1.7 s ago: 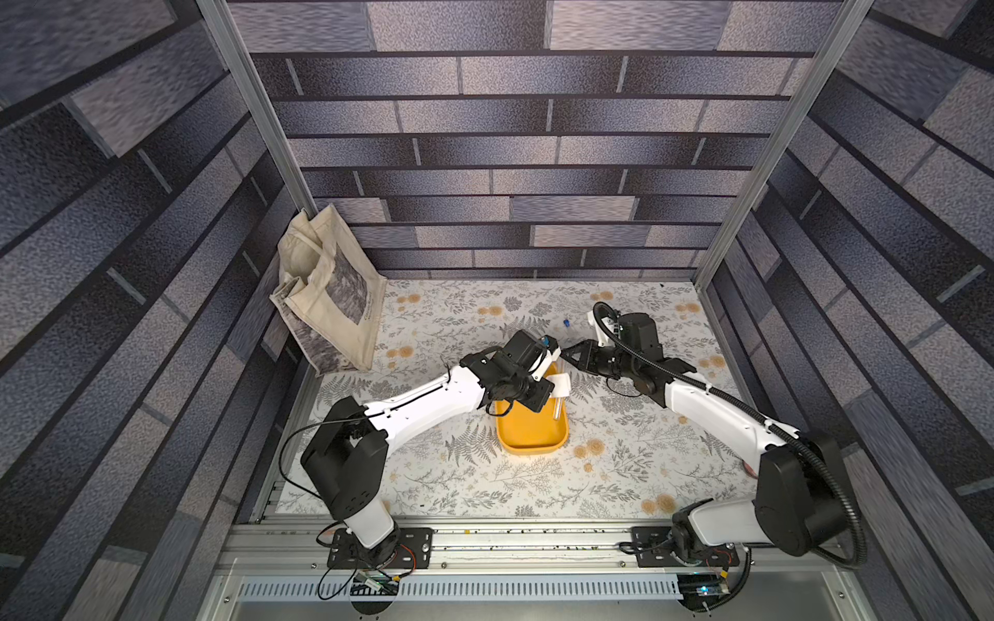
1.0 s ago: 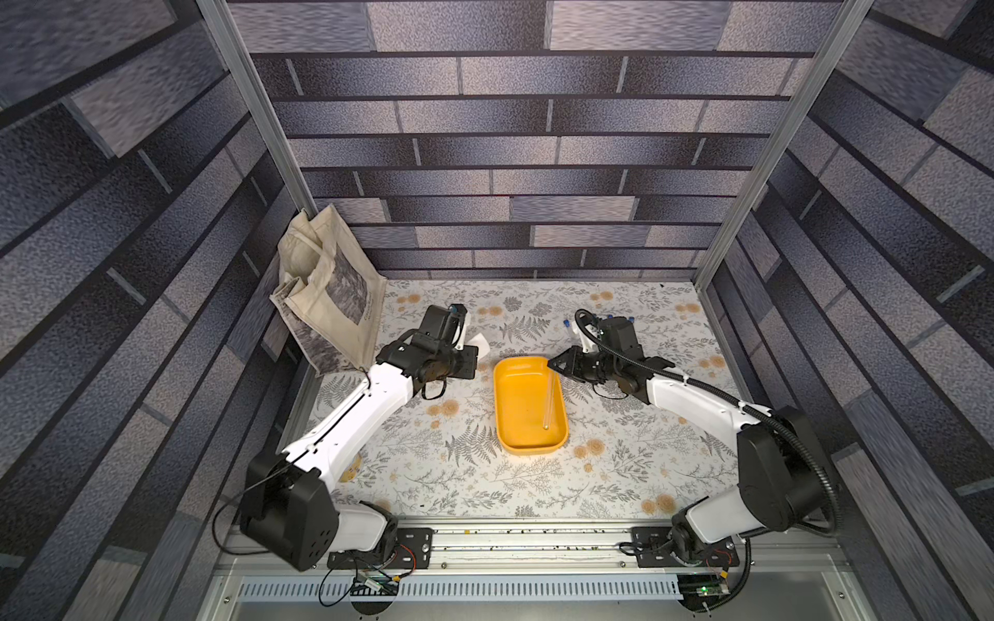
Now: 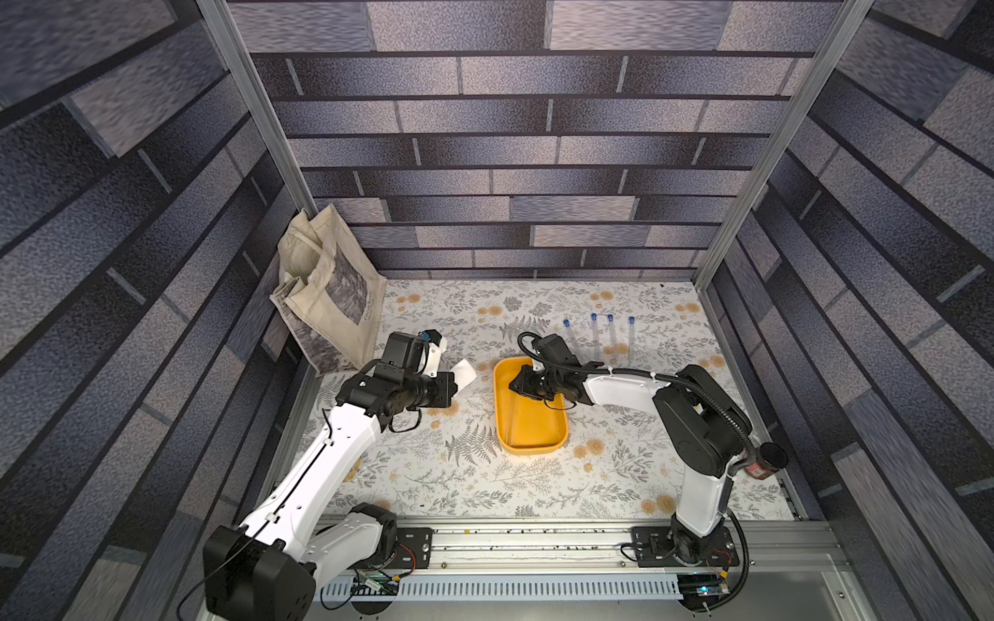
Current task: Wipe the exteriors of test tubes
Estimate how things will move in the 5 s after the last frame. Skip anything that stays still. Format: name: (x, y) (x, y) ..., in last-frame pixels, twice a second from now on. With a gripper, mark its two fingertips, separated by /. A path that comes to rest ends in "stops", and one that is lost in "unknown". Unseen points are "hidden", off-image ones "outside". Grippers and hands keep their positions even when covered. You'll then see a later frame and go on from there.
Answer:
white wipe: (463, 374) (465, 373) (467, 373) (486, 380) (486, 379) (486, 378) (485, 378) (485, 377) (486, 376) (499, 383) (530, 394)
blue-capped test tube: (632, 338) (632, 338) (632, 338) (632, 338) (632, 338) (632, 338) (632, 338) (631, 338) (632, 340) (625, 342) (585, 355)
left gripper: (457, 382)/(453, 376) (459, 382)/(455, 376) (461, 382)/(457, 376) (478, 391)/(474, 385) (479, 390)/(474, 384) (480, 389)/(473, 383) (479, 388)/(473, 382) (478, 388)/(472, 382) (479, 387)/(473, 381) (493, 392)/(488, 386) (523, 403)/(519, 396)
right gripper: (509, 383)/(513, 390) (530, 364)/(533, 379) (550, 345)/(554, 368) (603, 315)/(603, 334) (615, 317)/(624, 327) (623, 318)/(636, 323) (623, 318)/(636, 322) (623, 318)/(632, 321) (625, 319)/(632, 322) (619, 318)/(625, 322) (580, 323)/(584, 329)

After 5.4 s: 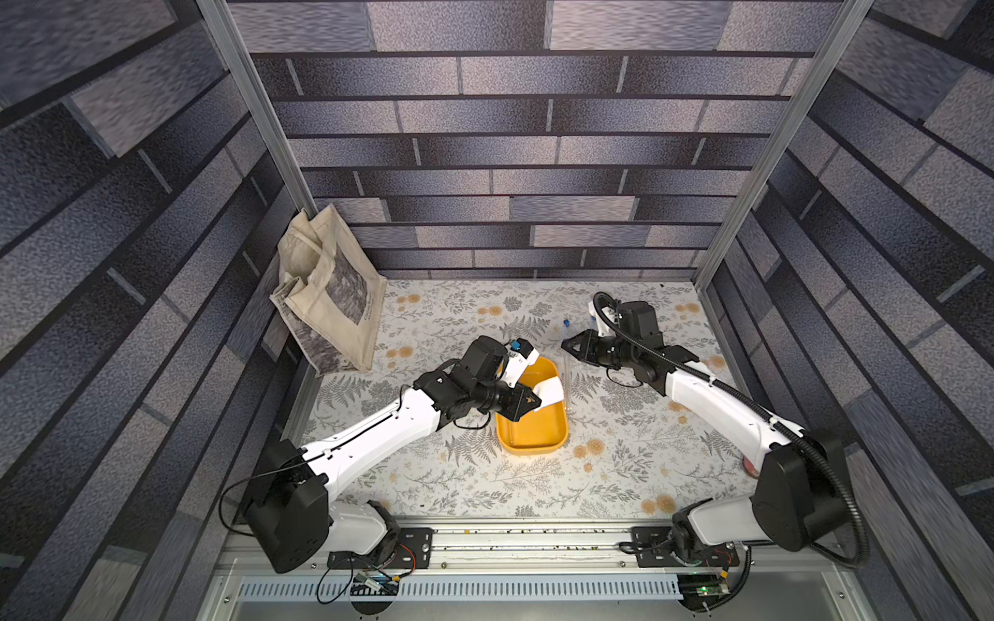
white wipe: (548, 391) (559, 395) (557, 383) (561, 396) (562, 410) (565, 387) (563, 392) (560, 407) (564, 405) stops
left gripper: (542, 401)/(537, 394) (552, 405)/(546, 398) (549, 392)/(545, 386) (554, 404)/(549, 398) (554, 418)/(550, 412) (557, 395)/(552, 388) (556, 400)/(551, 394) (553, 415)/(549, 408) (556, 407)/(552, 401) stops

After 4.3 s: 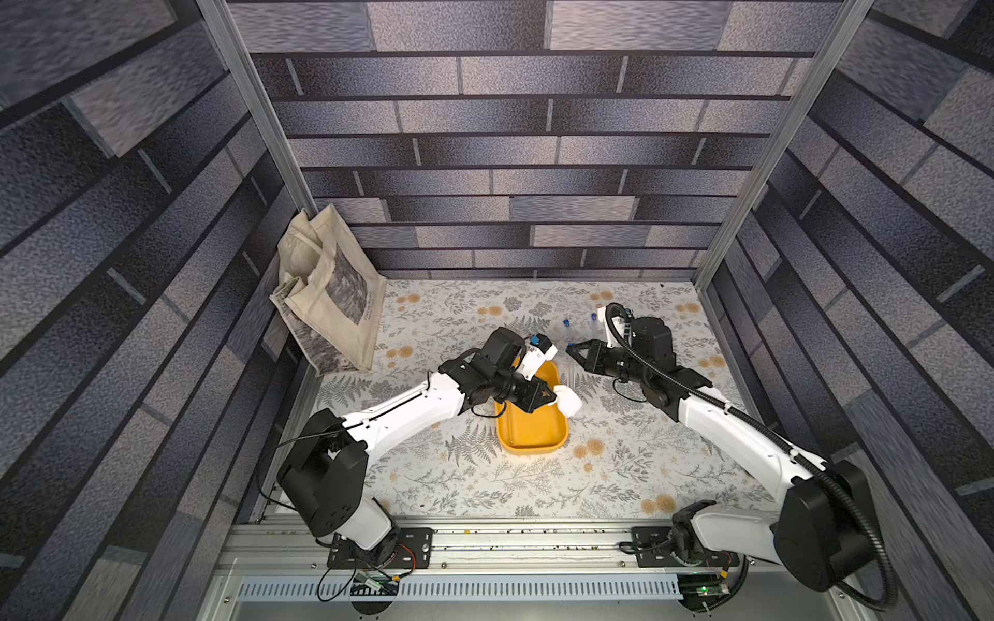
white wipe: (567, 401) (567, 404) (568, 407) (568, 410) (563, 376) (544, 355) (561, 373) (561, 394) (561, 410) (562, 399) (564, 382)
left gripper: (558, 399)/(554, 393) (558, 403)/(555, 396) (559, 406)/(556, 400) (559, 410)/(556, 404) (555, 375)/(552, 369) (537, 359)/(535, 353) (553, 378)/(550, 371) (555, 401)/(551, 395) (560, 416)/(555, 410) (565, 402)/(560, 397) (567, 387)/(562, 382)

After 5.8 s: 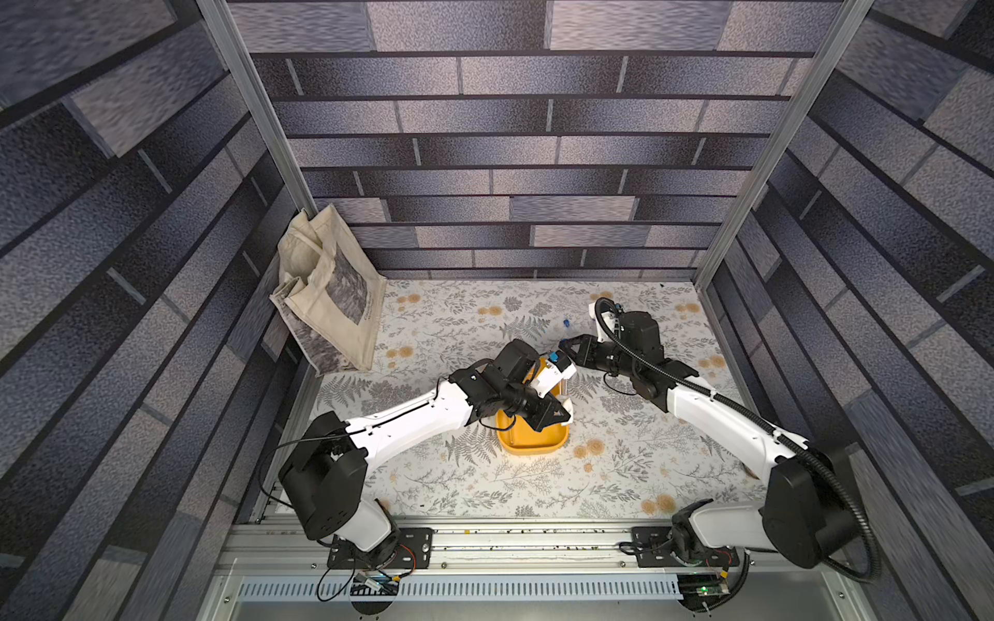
white wipe: (565, 411) (565, 399) (564, 387) (563, 377) (561, 375) (561, 390) (560, 401) stops
left gripper: (570, 416)/(565, 410) (566, 405)/(561, 399) (562, 394)/(558, 388) (559, 385)/(554, 378) (556, 383)/(552, 376) (554, 397)/(551, 392) (554, 406)/(551, 401) (554, 406)/(549, 400) (553, 405)/(548, 399) stops

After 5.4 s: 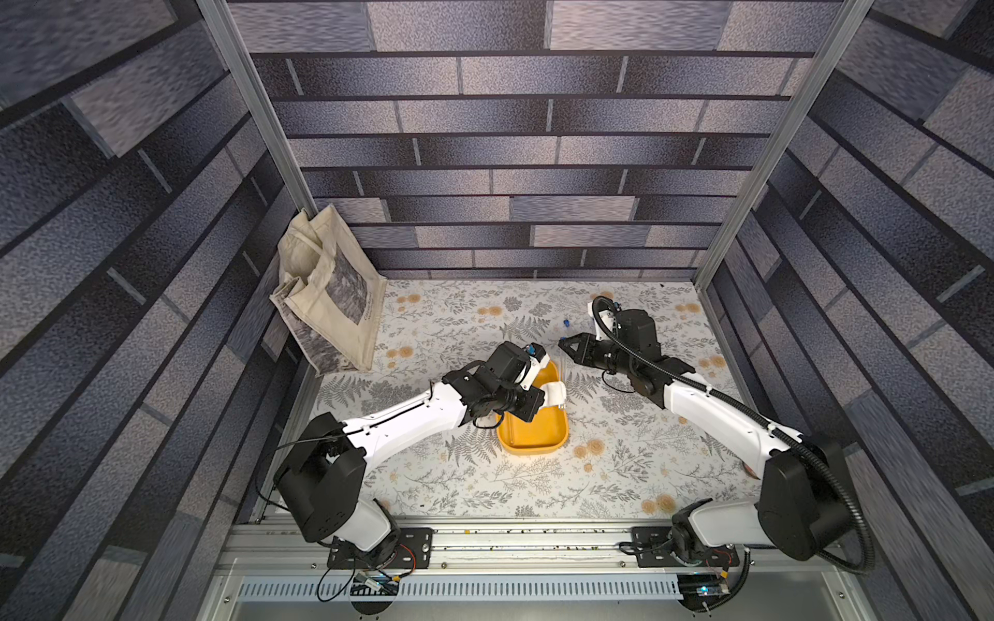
white wipe: (553, 394) (554, 384) (556, 374) (556, 383) (555, 406) (556, 405) (554, 374) (558, 374) (554, 407) (556, 413) (551, 388)
left gripper: (547, 397)/(544, 391) (549, 386)/(546, 380) (551, 375)/(548, 369) (557, 385)/(553, 379) (560, 406)/(555, 400) (562, 405)/(558, 399) (558, 374)/(553, 368) (564, 376)/(559, 369) (559, 410)/(554, 404) (551, 419)/(548, 413) (544, 388)/(540, 382)

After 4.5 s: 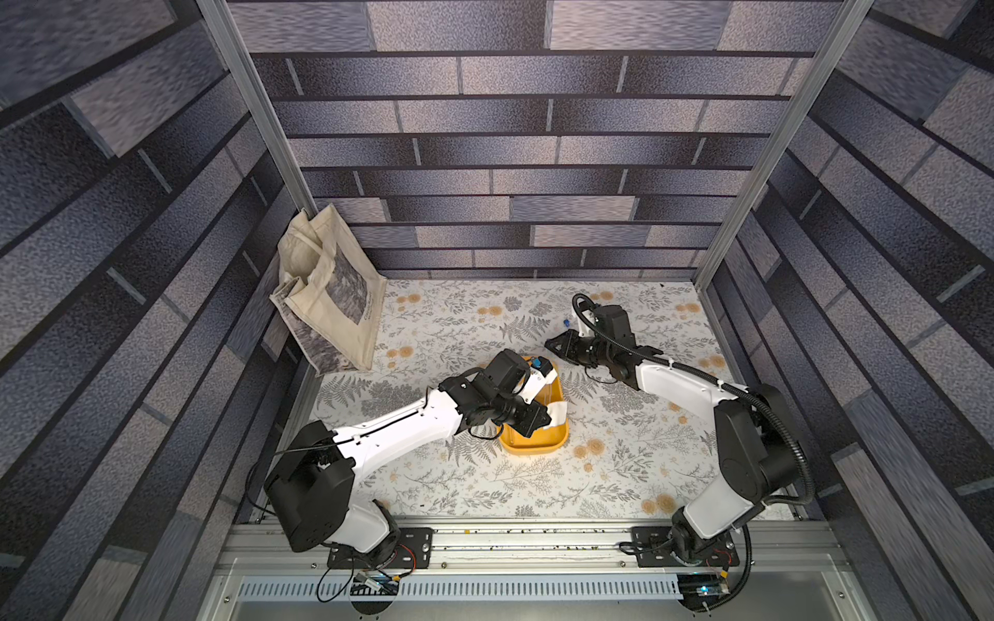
white wipe: (556, 413) (551, 388) (515, 371) (479, 355) (452, 357) (452, 368) (455, 369) (455, 370) (459, 372) (468, 375) (473, 377)
blue-capped test tube: (548, 377) (548, 376) (547, 379) (546, 382) (533, 393) (523, 408) stops
left gripper: (551, 419)/(548, 413) (544, 388)/(540, 382) (509, 375)/(505, 369) (474, 362)/(470, 356) (447, 365)/(444, 359) (447, 377)/(444, 371) (450, 379)/(446, 373) (451, 380)/(447, 374) (456, 382)/(451, 375) (464, 385)/(459, 378) (470, 387)/(463, 380)
right gripper: (544, 342)/(547, 348) (544, 342)/(547, 348) (542, 344)/(545, 350) (540, 346)/(543, 353) (525, 359)/(530, 365) (516, 376)/(519, 382) (514, 379)/(517, 385) (515, 378)/(519, 388) (536, 354)/(540, 371) (574, 309)/(576, 331) (592, 301)/(600, 315)

